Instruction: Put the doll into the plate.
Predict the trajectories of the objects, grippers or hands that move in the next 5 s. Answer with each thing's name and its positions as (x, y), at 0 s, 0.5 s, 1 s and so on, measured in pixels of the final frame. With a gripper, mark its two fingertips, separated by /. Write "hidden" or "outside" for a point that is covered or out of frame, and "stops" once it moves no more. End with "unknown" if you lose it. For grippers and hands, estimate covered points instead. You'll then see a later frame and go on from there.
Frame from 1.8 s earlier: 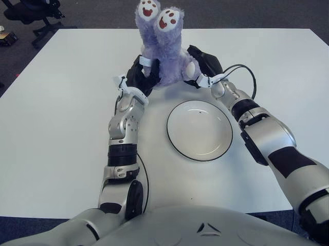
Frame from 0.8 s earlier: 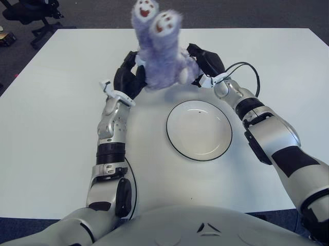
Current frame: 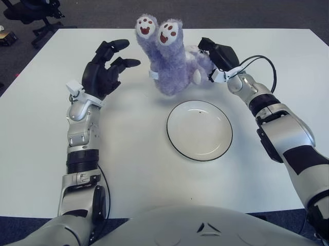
purple plush rabbit: (174, 63) (183, 59) (191, 68) (197, 77) (199, 88) (200, 98) (201, 104) (201, 104) (203, 93) (212, 92) (214, 106)
white plate with dark rim: (199, 131) (199, 131) (199, 131) (199, 131) (200, 133) (203, 137) stops
left gripper: (115, 67)/(128, 43) (100, 65)/(109, 40) (97, 63)/(106, 42) (98, 63)/(106, 45) (101, 62)/(108, 46) (103, 61)/(111, 46) (105, 59)/(113, 44) (106, 59)/(114, 44) (106, 59)/(115, 45) (107, 60)/(116, 46) (108, 61)/(117, 48)
right gripper: (205, 76)/(197, 51) (213, 72)/(205, 41) (219, 75)/(210, 44) (226, 80)/(215, 48) (230, 88)/(219, 58) (232, 97)/(220, 68) (233, 102)/(221, 73) (234, 103)/(223, 73) (237, 100)/(227, 68) (242, 98)/(234, 63) (243, 101)/(232, 68)

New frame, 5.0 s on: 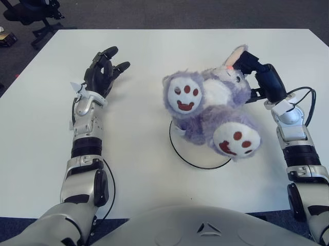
purple plush rabbit: (214, 106) (214, 108) (215, 111) (208, 118) (190, 133) (180, 137) stops
right gripper: (243, 101)/(232, 68) (244, 101)/(232, 69) (245, 101)/(232, 71) (244, 102)/(230, 71) (238, 104)/(226, 71) (237, 105)/(225, 69) (239, 105)/(225, 66) stops

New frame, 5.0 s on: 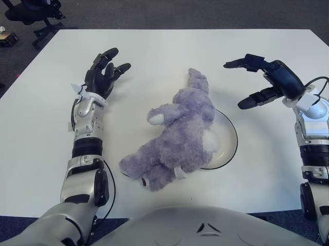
left gripper: (111, 64)/(117, 50) (111, 63)/(118, 49) (112, 66)/(118, 51) (115, 76)/(121, 61) (117, 77)/(121, 64) (118, 78)/(124, 66) (117, 77)/(125, 70) (117, 76)/(126, 73) (117, 76)/(127, 73) (120, 76)/(129, 73) (126, 77)/(133, 74)
right gripper: (239, 106)/(224, 65) (239, 106)/(224, 67) (236, 91)/(230, 57) (230, 75)/(231, 56) (232, 67)/(232, 60) (234, 70)/(232, 67) (231, 69)/(230, 67) (229, 69)/(227, 68) (226, 71)/(224, 70) (220, 73)/(219, 71) (214, 77)/(213, 75)

